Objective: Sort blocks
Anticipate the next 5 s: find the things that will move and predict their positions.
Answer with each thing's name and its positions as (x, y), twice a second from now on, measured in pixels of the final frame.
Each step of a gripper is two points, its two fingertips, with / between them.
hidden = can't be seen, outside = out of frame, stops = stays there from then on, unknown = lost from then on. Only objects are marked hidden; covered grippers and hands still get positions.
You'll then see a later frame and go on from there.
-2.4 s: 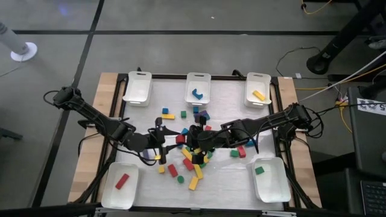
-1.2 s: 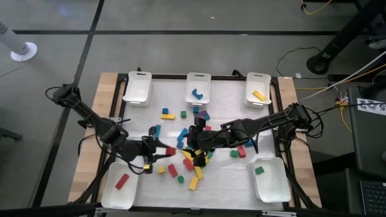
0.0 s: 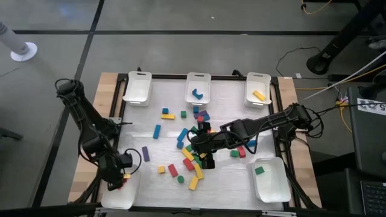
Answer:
robot's left gripper: (121, 178)/(121, 183) (121, 176)/(122, 181) (120, 173)/(121, 177) (117, 170)/(120, 178) (118, 170)/(121, 178) (122, 168)/(124, 177) stops
robot's right gripper: (193, 155)/(192, 143) (193, 155)/(193, 143) (194, 158)/(194, 147) (192, 160)/(191, 148) (181, 174)/(179, 163) (181, 185)/(177, 174) (180, 184)/(177, 173) (181, 183)/(178, 173) (181, 185)/(178, 174) (181, 186)/(178, 175) (180, 183)/(178, 178)

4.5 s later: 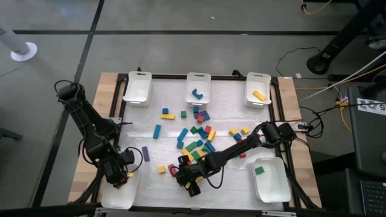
robot's left gripper: (123, 167)/(125, 176) (123, 167)/(125, 176) (123, 175)/(124, 183) (136, 177)/(136, 186) (148, 165)/(150, 173) (153, 159)/(156, 166) (153, 159)/(156, 166) (155, 156)/(158, 163) (154, 150)/(155, 158) (149, 150)/(145, 159) (150, 151)/(144, 158)
robot's right gripper: (181, 186)/(178, 175) (180, 183)/(178, 178) (182, 181)/(181, 175) (197, 172)/(195, 165) (210, 164)/(209, 158) (216, 172)/(214, 165) (237, 164)/(237, 157) (261, 168)/(264, 162) (262, 175)/(265, 169) stops

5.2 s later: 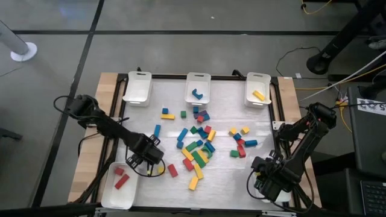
robot's left gripper: (150, 151)/(143, 157) (149, 152)/(144, 156) (148, 153)/(145, 156) (150, 154)/(148, 157) (147, 152)/(145, 155) (137, 134)/(134, 137) (139, 118)/(138, 121) (139, 96)/(138, 100) (137, 89)/(138, 93) (134, 88)/(137, 94) (134, 88)/(137, 94)
robot's right gripper: (259, 173)/(263, 167) (258, 173)/(261, 166) (256, 173)/(259, 166) (256, 173)/(259, 166) (256, 173)/(259, 166) (254, 171)/(257, 165) (253, 171)/(256, 165) (248, 170)/(251, 164) (246, 173)/(249, 167) (245, 173)/(248, 166) (235, 162)/(238, 155)

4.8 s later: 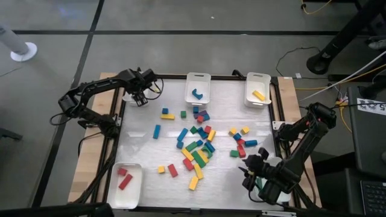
robot's right gripper: (238, 167)/(242, 160) (231, 146)/(234, 140) (230, 129)/(234, 124) (230, 127)/(234, 122) (229, 131)/(235, 124) (231, 133)/(237, 125) (232, 137)/(238, 130) (232, 136)/(235, 132) (232, 129)/(235, 125) (242, 107)/(245, 102) (255, 92)/(259, 88)

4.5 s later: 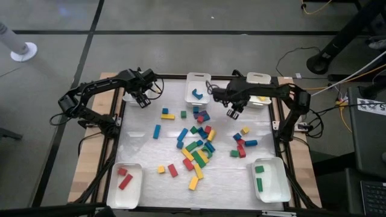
long blue block: (157, 131) (157, 131) (157, 131) (157, 131) (157, 131) (157, 131) (156, 132) (156, 131) (156, 132) (167, 137) (182, 132)
robot's left gripper: (137, 92)/(140, 98) (137, 91)/(141, 97) (134, 87)/(140, 91) (143, 101)/(148, 104) (146, 120)/(152, 124) (154, 126)/(159, 130) (154, 128)/(159, 132) (154, 129)/(158, 133) (156, 132)/(157, 134) (162, 139)/(163, 141) (183, 136)/(184, 138)
robot's right gripper: (242, 107)/(245, 102) (255, 92)/(259, 88) (251, 89)/(257, 84) (252, 91)/(258, 86) (252, 91)/(258, 87) (251, 90)/(257, 86) (251, 90)/(257, 86) (251, 91)/(257, 86) (246, 93)/(251, 88) (239, 112)/(242, 106) (238, 129)/(241, 122)

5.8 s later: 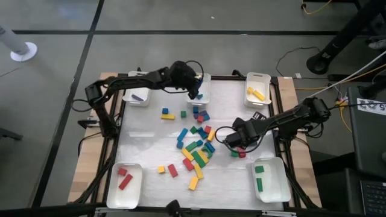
long blue block: (196, 92) (191, 96) stops
robot's left gripper: (198, 84)/(200, 87) (197, 87)/(201, 91) (197, 87)/(200, 92) (195, 89)/(198, 94) (191, 92)/(195, 97) (194, 91)/(197, 96) (192, 89)/(195, 95) (174, 115)/(175, 122) (169, 136)/(168, 143) (165, 146)/(164, 153) (168, 149)/(167, 157)
robot's right gripper: (248, 132)/(252, 126) (246, 132)/(250, 127) (245, 133)/(250, 128) (243, 130)/(248, 125) (243, 131)/(248, 127) (240, 132)/(245, 128) (242, 131)/(245, 128) (235, 128)/(238, 124) (240, 106)/(243, 101) (254, 88)/(258, 84) (253, 88)/(258, 85)

